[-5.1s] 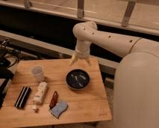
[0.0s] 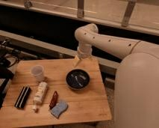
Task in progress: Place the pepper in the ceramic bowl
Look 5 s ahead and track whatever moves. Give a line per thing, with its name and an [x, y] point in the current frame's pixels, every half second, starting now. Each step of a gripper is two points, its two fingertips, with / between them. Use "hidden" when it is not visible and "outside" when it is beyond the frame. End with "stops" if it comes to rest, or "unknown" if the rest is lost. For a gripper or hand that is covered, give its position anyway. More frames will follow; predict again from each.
robot's right gripper: [75, 68]/[89, 61] [75, 68]/[88, 61] [72, 70]/[84, 62] [63, 82]/[73, 70] [62, 82]/[73, 71] [60, 84]/[71, 72] [59, 84]/[70, 72] [58, 85]/[68, 72] [56, 86]/[66, 72] [56, 86]/[65, 72] [54, 87]/[64, 74]

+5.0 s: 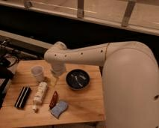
robot's right gripper: [54, 87]/[64, 74] [49, 90]/[62, 78] [49, 90]/[62, 78] [48, 90]/[61, 78] [49, 90]/[62, 79] [48, 94]/[61, 83] [46, 97]/[60, 85] [48, 96]/[61, 85] [46, 102]/[59, 89] [45, 104]/[58, 92] [47, 104]/[58, 95]

